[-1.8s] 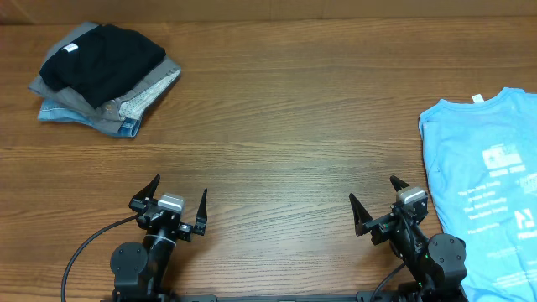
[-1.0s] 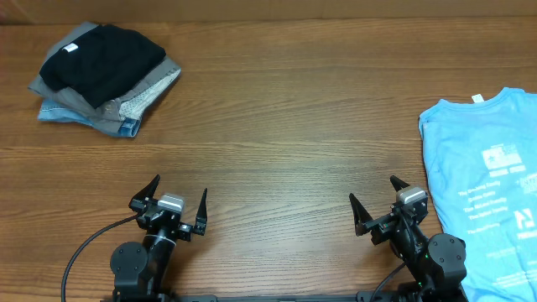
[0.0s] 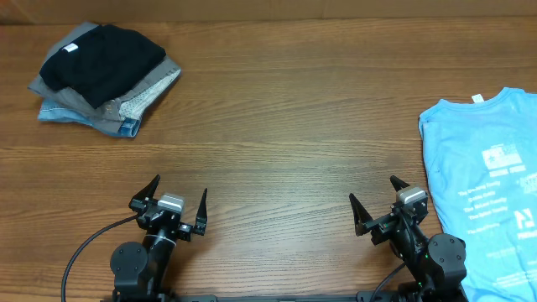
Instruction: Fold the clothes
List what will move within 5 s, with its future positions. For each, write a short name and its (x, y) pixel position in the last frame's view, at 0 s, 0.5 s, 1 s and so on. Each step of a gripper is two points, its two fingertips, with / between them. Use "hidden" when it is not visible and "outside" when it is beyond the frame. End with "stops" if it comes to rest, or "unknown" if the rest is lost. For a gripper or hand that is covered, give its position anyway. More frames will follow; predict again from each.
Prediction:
light blue printed t-shirt: (493, 195) (493, 195) (493, 195) (493, 195) (493, 195) (493, 195) (493, 195) (502, 181) (473, 169) (405, 177) (378, 185)
robot's left gripper: (159, 178)/(203, 189) (165, 179)/(208, 190) (153, 176)/(200, 188) (146, 146)/(193, 148) (160, 136)/(204, 139) (161, 135)/(204, 138) (163, 134)/(206, 137) (164, 136)/(206, 138) (163, 133)/(206, 135) (136, 103)/(188, 109) (175, 106)/(223, 117)
robot's right gripper: (351, 197)/(390, 179) (342, 203)/(378, 178) (352, 195)/(389, 172) (348, 145)/(388, 138) (382, 111)/(417, 127) (427, 108)/(454, 130) (433, 128)/(439, 133) (452, 102)/(452, 102) (455, 65)/(455, 65) (265, 100)/(285, 93) (352, 44)/(380, 48)

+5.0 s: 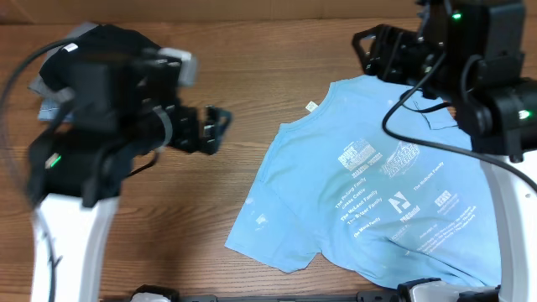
light blue printed t-shirt: (378, 185) (378, 185) (378, 185) (371, 183) (313, 169) (299, 166) (299, 166) (291, 164) (274, 159) (262, 156) (265, 154)
robot's left gripper: (175, 106)/(223, 117) (257, 108)/(286, 117) (274, 129)/(297, 140) (271, 135)/(271, 135) (159, 123)/(161, 123) (188, 90)/(207, 93) (250, 97)/(270, 106) (246, 92)/(247, 92) (177, 71)/(179, 71) (161, 24)/(184, 24) (147, 25)/(186, 30)
robot's right gripper: (352, 44)/(380, 48) (362, 56)/(388, 62) (362, 69)/(388, 74) (368, 76)/(393, 82) (378, 77)/(408, 83) (381, 79)/(413, 86) (381, 90)/(412, 97) (382, 92)/(411, 99) (381, 96)/(412, 106) (394, 120)/(421, 133) (382, 142)/(400, 155)

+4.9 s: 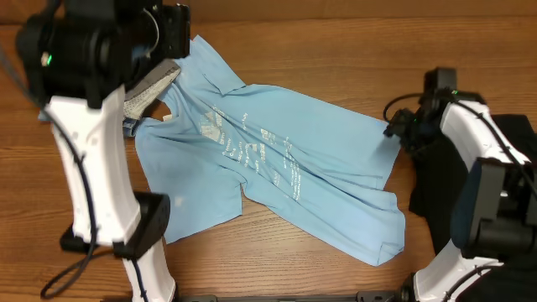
light blue printed t-shirt: (262, 156) (278, 145) (295, 135) stops
robot's left gripper: (148, 25)/(185, 29) (153, 36)/(198, 46) (152, 48)/(197, 57) (129, 53)/(183, 61) (116, 124)/(165, 120) (163, 181)/(192, 179) (166, 184)/(197, 182) (165, 185)/(198, 182) (153, 186)/(187, 181) (144, 187)/(178, 180) (145, 182)/(180, 175)
robot's right gripper: (386, 136)/(406, 150) (384, 131)/(384, 131) (450, 38)/(462, 53) (434, 53)/(456, 78) (440, 77)/(467, 105) (438, 150)/(447, 162) (419, 175)/(424, 181) (468, 176)/(470, 181) (435, 160)/(444, 178) (445, 145)/(455, 161) (416, 186)/(426, 196)

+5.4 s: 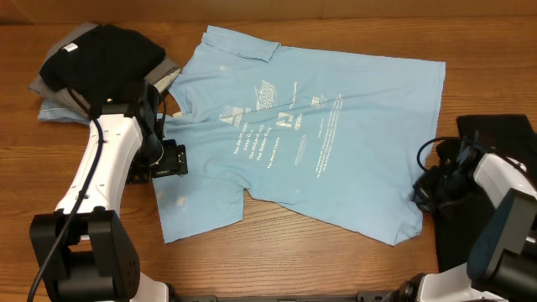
robot's left gripper: (145, 181)/(181, 174) (145, 184)/(182, 177) (161, 219)/(197, 207) (179, 218)/(180, 218) (164, 187)/(165, 187) (164, 186)/(164, 186) (164, 184)/(165, 183) (165, 187)/(165, 187) (162, 193)/(162, 193) (153, 207)/(153, 207) (159, 164)/(159, 164)
robot's right gripper: (415, 202)/(415, 203) (429, 188)/(439, 200) (427, 156)/(438, 170) (424, 158)/(436, 173) (407, 203)/(415, 216) (392, 236)/(400, 251) (388, 244)/(395, 259) (394, 246)/(394, 246) (416, 225)/(416, 225) (418, 230)/(418, 230) (418, 188)/(418, 188)

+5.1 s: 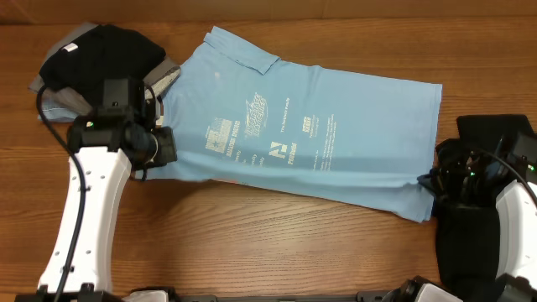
robot's left gripper: (162, 153)/(162, 153) (177, 133)/(177, 133) (180, 136)/(181, 136) (173, 136)/(188, 135) (177, 148)/(197, 146) (177, 150)/(199, 147) (177, 153)/(199, 150) (196, 164)/(214, 164) (200, 167)/(212, 168) (206, 168)/(207, 169) (203, 167)/(203, 167)
robot's right gripper: (419, 178)/(419, 178) (427, 158)/(427, 158) (423, 150)/(424, 153) (422, 158)/(430, 173) (412, 170)/(420, 183) (413, 170)/(414, 171) (417, 141)/(425, 154) (405, 160)/(412, 171) stops

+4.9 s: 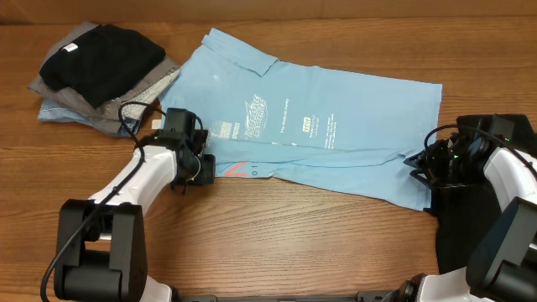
light blue printed t-shirt: (300, 124) (301, 122) (300, 124) (300, 124) (308, 133) stops
robot's left gripper: (205, 174)/(205, 174) (201, 133)/(201, 133) (194, 161)/(198, 161) (175, 159)/(208, 162) (176, 158)/(210, 161) (189, 166)/(212, 168) (195, 175)/(202, 176) (195, 179)/(196, 179) (193, 151)/(194, 151) (187, 114)/(210, 116) (181, 157)/(205, 159)
robot's right gripper: (404, 162)/(411, 172) (404, 161)/(411, 171) (404, 166)/(412, 178) (409, 192)/(416, 201) (432, 207)/(433, 208) (430, 204)/(434, 210) (435, 196)/(440, 203) (440, 189)/(445, 196) (440, 188)/(446, 195) (441, 185)/(447, 193) (413, 162)/(423, 174)

